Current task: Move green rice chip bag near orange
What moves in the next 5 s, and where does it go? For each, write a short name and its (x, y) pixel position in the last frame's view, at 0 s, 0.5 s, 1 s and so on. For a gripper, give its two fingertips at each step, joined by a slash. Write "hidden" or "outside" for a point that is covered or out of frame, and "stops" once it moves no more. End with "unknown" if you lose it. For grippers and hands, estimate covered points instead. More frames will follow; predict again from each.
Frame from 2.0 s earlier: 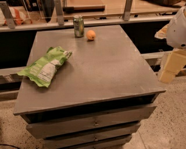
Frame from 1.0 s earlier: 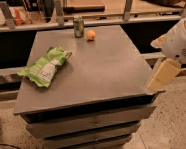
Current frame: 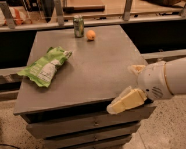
robot gripper: (109, 110)/(129, 68) (103, 110)/(123, 67) (97, 106)/(119, 65) (80, 98)/(106, 62) (62, 85)/(92, 54) (51, 82)/(80, 51) (40, 78)/(68, 49) (37, 77)/(65, 50) (35, 72)/(63, 53) (37, 74)/(67, 56) (39, 75)/(70, 58)

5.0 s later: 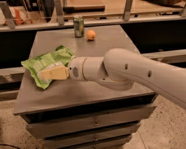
green rice chip bag: (49, 65) (56, 66) (58, 66) (58, 66) (58, 66) stops
robot gripper: (39, 75)/(70, 58) (44, 75)/(76, 58) (48, 73)/(82, 54) (50, 72)/(86, 53) (50, 76)/(85, 56) (51, 77)/(86, 58) (56, 78)/(90, 61) (59, 79)/(93, 62) (57, 79)/(90, 61) (55, 79)/(87, 61) (53, 79)/(84, 60)

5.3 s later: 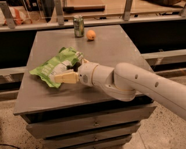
green rice chip bag: (57, 67) (52, 68) (47, 69) (44, 69) stops
robot gripper: (51, 78)/(82, 60) (53, 74)/(73, 62) (55, 71)/(64, 64) (57, 68)/(59, 66) (58, 67)/(59, 66) (58, 67)/(60, 65) (56, 67)/(61, 65) (47, 74)/(68, 63) (39, 80)/(74, 62) (36, 84)/(70, 62) (34, 86)/(67, 63)

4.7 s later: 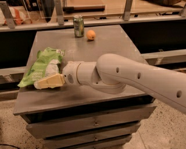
green rice chip bag: (44, 69) (44, 69) (41, 70) (36, 72) (29, 76) (27, 81) (32, 79) (48, 72) (63, 65) (68, 63) (73, 61)
robot gripper: (35, 85)/(69, 63) (34, 87)/(67, 63) (36, 85)/(59, 66) (39, 80)/(50, 71) (42, 77)/(44, 75) (42, 74)/(44, 73) (46, 69)/(48, 68) (60, 60)/(62, 58) (75, 54)/(77, 52) (82, 52)/(84, 51) (90, 51)/(92, 50)

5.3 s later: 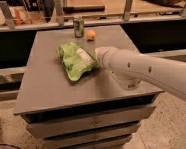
green rice chip bag: (76, 60) (76, 60) (76, 60) (75, 61) (73, 62) (70, 64) stops
robot gripper: (95, 51)/(97, 49) (95, 51)/(97, 49) (92, 51)/(101, 48) (90, 53)/(109, 47) (92, 56)/(120, 48) (93, 60)/(131, 50) (93, 63)/(132, 52) (93, 67)/(127, 53) (92, 70)/(123, 55) (91, 75)/(116, 55) (89, 79)/(109, 55)

